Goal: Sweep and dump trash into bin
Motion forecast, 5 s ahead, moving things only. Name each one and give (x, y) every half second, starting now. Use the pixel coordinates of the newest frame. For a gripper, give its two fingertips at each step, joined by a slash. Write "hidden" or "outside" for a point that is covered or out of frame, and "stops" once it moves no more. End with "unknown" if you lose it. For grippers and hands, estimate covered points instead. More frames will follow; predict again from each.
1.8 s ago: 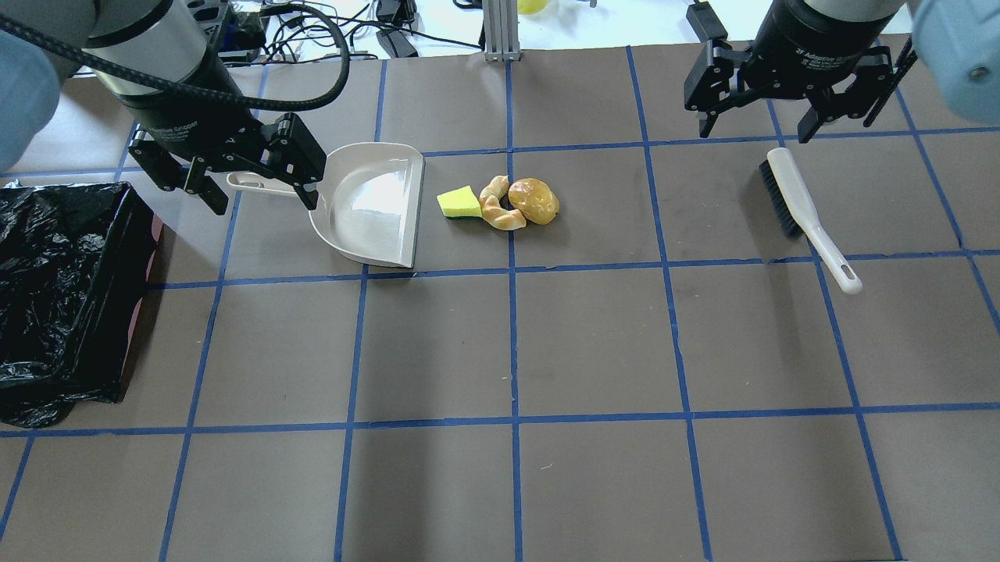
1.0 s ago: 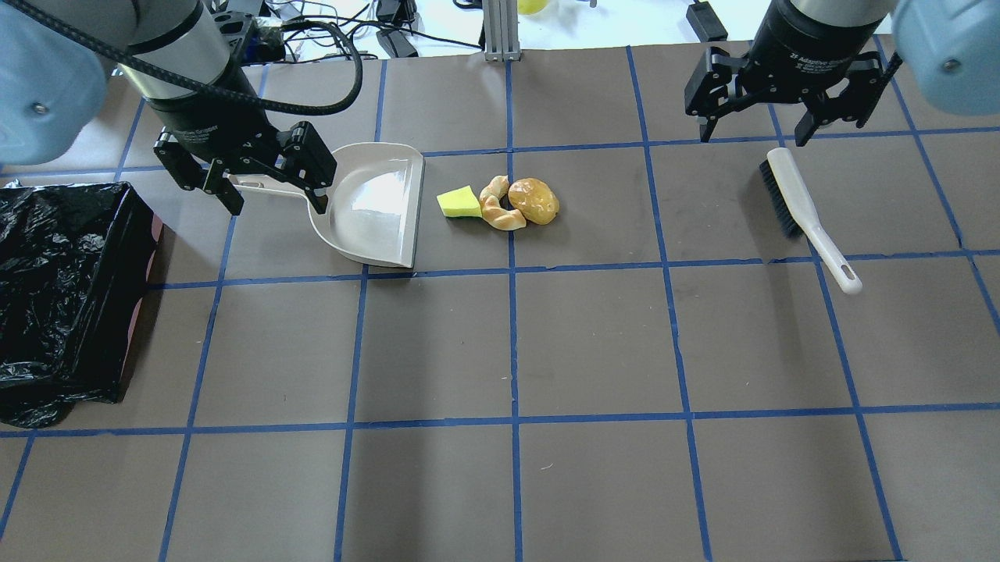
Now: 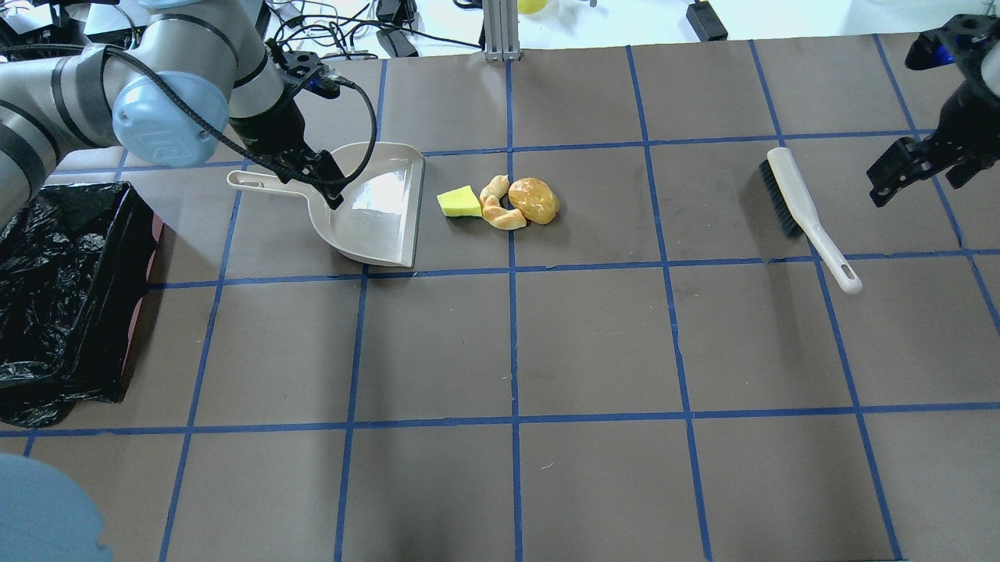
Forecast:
white hand brush with black bristles: (803, 211) (803, 211) (803, 211) (803, 211) (803, 211) (803, 211) (803, 211) (806, 209) (774, 193) (708, 184) (638, 186)
robot's left gripper: (292, 183)/(337, 206) (292, 149)/(306, 191) (268, 158)/(265, 203) (273, 172)/(266, 215) (277, 177)/(269, 218) (278, 177)/(272, 215) (280, 173)/(275, 212) (279, 180)/(274, 216) (281, 186)/(278, 212) stops
robot's right gripper: (877, 200)/(948, 184) (845, 233)/(907, 222) (826, 245)/(884, 237) (815, 250)/(872, 244) (813, 256)/(866, 249) (812, 262)/(857, 257) (814, 267)/(850, 264) (822, 268)/(840, 266) (796, 249)/(813, 248) (711, 239)/(728, 239) (633, 239)/(650, 239)

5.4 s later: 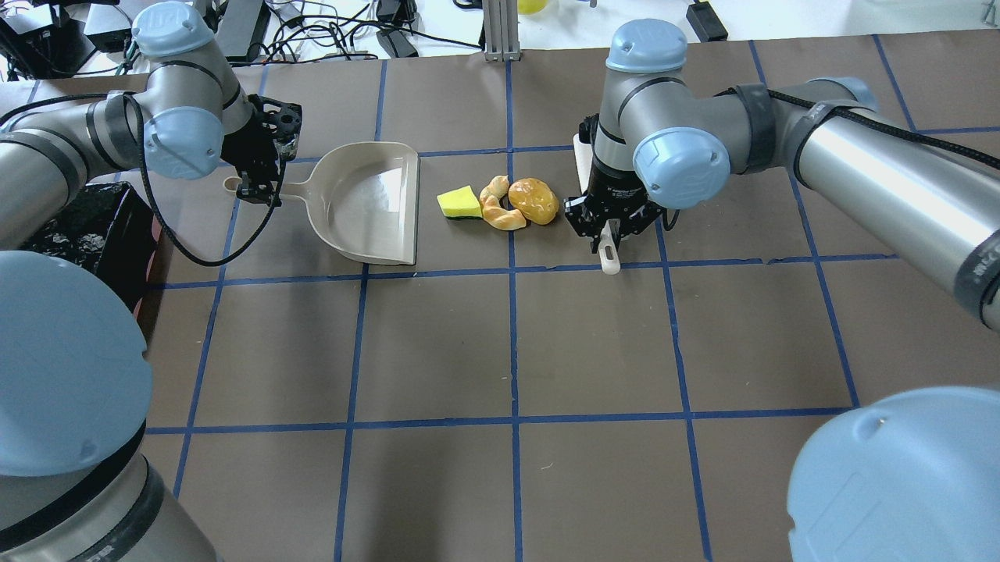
beige dustpan: (352, 200) (353, 200) (355, 200) (355, 200) (355, 200) (355, 200) (355, 200) (355, 199) (355, 191) (336, 185) (216, 191)
white hand brush with black bristles: (595, 197) (566, 208) (535, 218) (479, 213) (427, 216) (389, 217) (379, 208) (391, 201) (466, 165) (549, 134) (674, 133)
yellow sponge piece: (459, 203) (451, 200) (441, 196) (401, 188) (360, 185) (339, 189) (338, 189) (339, 188) (340, 184) (322, 181) (207, 189)
small croissant: (498, 206) (490, 205) (478, 204) (432, 200) (391, 200) hidden hidden hidden hidden (356, 200) (236, 210)
golden-brown bread roll: (533, 200) (523, 198) (511, 196) (470, 190) hidden hidden hidden hidden hidden (354, 147) (240, 149)
robot's left gripper: (279, 192)/(277, 207) (278, 191)/(275, 206) (280, 189)/(278, 204) (280, 189)/(277, 204) (280, 190)/(277, 205) (280, 190)/(277, 205) (280, 189)/(277, 204) (280, 188)/(277, 204) (279, 186)/(276, 202) (275, 180)/(273, 196) (179, 180)/(174, 196)
robot's right gripper: (596, 250)/(613, 250) (567, 265)/(584, 265) (528, 275)/(544, 277) (468, 268)/(484, 270) (411, 273)/(427, 277) (359, 275)/(375, 280) (355, 261)/(371, 267) (361, 258)/(377, 264) (404, 246)/(420, 251) (544, 185)/(563, 187) (711, 171)/(731, 171)

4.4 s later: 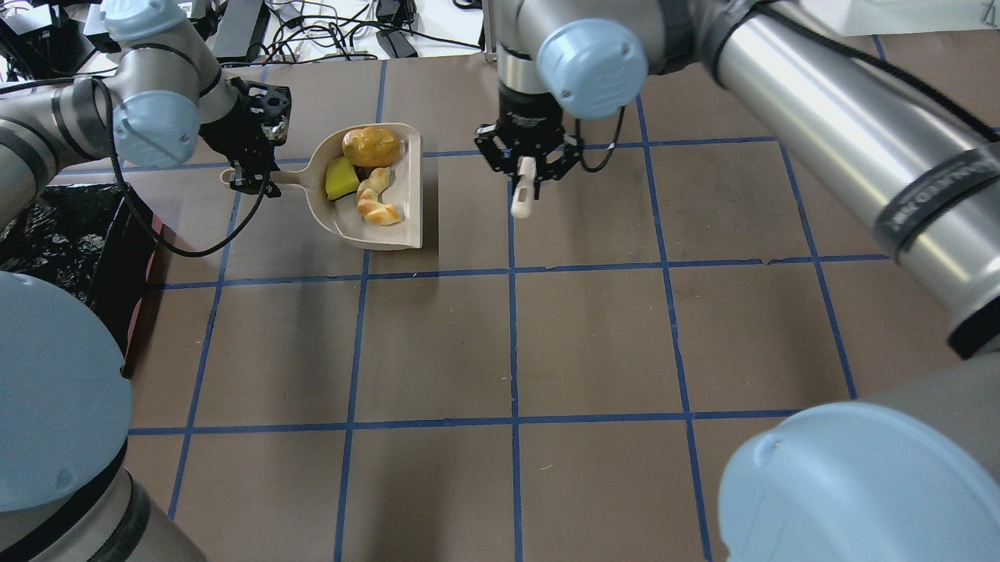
beige dustpan: (355, 184) (235, 190) (116, 196) (13, 229) (4, 231) hidden (5, 194) (21, 193) (127, 183) (246, 184) (322, 189)
white hand brush with black bristles: (530, 134) (655, 134) (780, 133) (803, 158) (796, 171) (795, 175) (799, 179) (803, 183) (802, 186) (801, 193) (800, 198)
yellow sponge piece: (341, 180) (225, 187) (110, 195) hidden hidden hidden (47, 255) (53, 267) stops
small croissant: (375, 198) (255, 208) (135, 218) (16, 239) hidden (77, 292) (79, 308) (75, 317) (75, 317) hidden hidden
golden-brown bread roll: (372, 147) (258, 149) (144, 151) (28, 178) (4, 207) (32, 213) (102, 240) (105, 245) hidden (105, 245) (105, 245)
robot's left gripper: (278, 182)/(276, 197) (202, 178)/(199, 195) (41, 199)/(34, 217) outside outside outside outside outside (33, 123)/(18, 139) (172, 152)/(164, 168) (249, 174)/(244, 190)
robot's right gripper: (517, 194)/(534, 197) (686, 170)/(706, 170) (809, 186)/(828, 185) (816, 214)/(834, 214) (809, 226)/(826, 225) (808, 229)/(825, 228) (813, 231)/(830, 231) (814, 236)/(831, 236) (813, 239)/(830, 239) (812, 240)/(832, 240) (807, 230)/(850, 230)

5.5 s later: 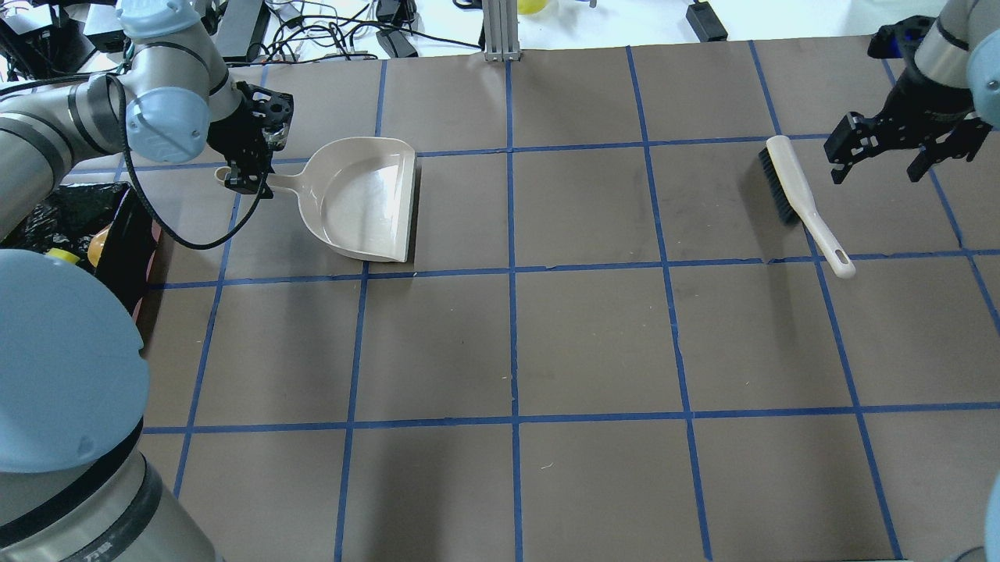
robot's left gripper: (271, 183)/(268, 198) (278, 188)/(275, 203) (282, 190)/(280, 205) (285, 177)/(280, 210) (265, 155)/(264, 200) (231, 172)/(242, 220) (198, 205)/(232, 251) (166, 205)/(234, 224) (160, 202)/(242, 196) (183, 212)/(264, 200) (185, 217)/(266, 205)
robot's right gripper: (836, 181)/(907, 179) (815, 149)/(895, 141) (723, 159)/(800, 144) (714, 153)/(792, 141) (693, 166)/(773, 160) (697, 187)/(777, 181) (713, 193)/(795, 184) stops

